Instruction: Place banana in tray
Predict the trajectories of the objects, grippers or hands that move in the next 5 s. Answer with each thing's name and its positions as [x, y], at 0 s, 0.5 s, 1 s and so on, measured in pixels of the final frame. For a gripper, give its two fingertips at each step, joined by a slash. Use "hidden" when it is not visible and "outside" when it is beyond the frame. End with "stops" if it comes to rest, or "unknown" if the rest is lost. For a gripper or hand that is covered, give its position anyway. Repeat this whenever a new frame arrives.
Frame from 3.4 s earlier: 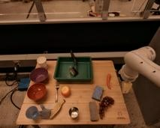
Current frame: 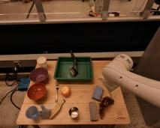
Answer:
robot's right gripper: [112, 98]/[99, 80] [107, 98]/[92, 82] [103, 98]/[86, 84] [98, 97]/[81, 85] [94, 96]/[77, 85] [89, 96]/[71, 87] [85, 96]/[66, 88] [82, 96]/[63, 90] [79, 98]/[60, 92] [76, 99]/[57, 95] [72, 102]/[53, 97]

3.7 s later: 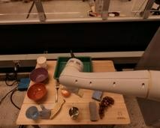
yellow banana: [57, 109] [57, 109] [57, 109] [57, 109] [57, 109] [57, 109] [57, 109] [56, 107] [56, 105] [55, 103] [54, 101]
robot's right gripper: [80, 97]/[61, 91] [77, 99]/[58, 94] [73, 101]/[54, 97] [71, 101]/[53, 95] [68, 103]/[51, 95] [67, 105]/[52, 95] [67, 106]/[54, 96] [66, 109]/[55, 99] [65, 111]/[54, 103] [60, 109]/[57, 107] [59, 109]/[57, 108]

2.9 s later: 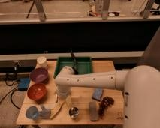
yellow banana: [57, 109] [56, 107] [56, 105] [55, 103] [54, 101] [54, 99] [53, 97] [52, 95] [52, 93] [51, 91] [50, 89]
robot's right gripper: [67, 106]/[53, 96] [66, 108]/[54, 99] [66, 111]/[54, 102] [61, 110]/[56, 106] [59, 109]/[57, 108] [58, 107]/[57, 106] [55, 102]/[55, 102] [55, 98]/[54, 97] [55, 93]/[54, 92] [53, 89]/[52, 89] [53, 85]/[53, 85]

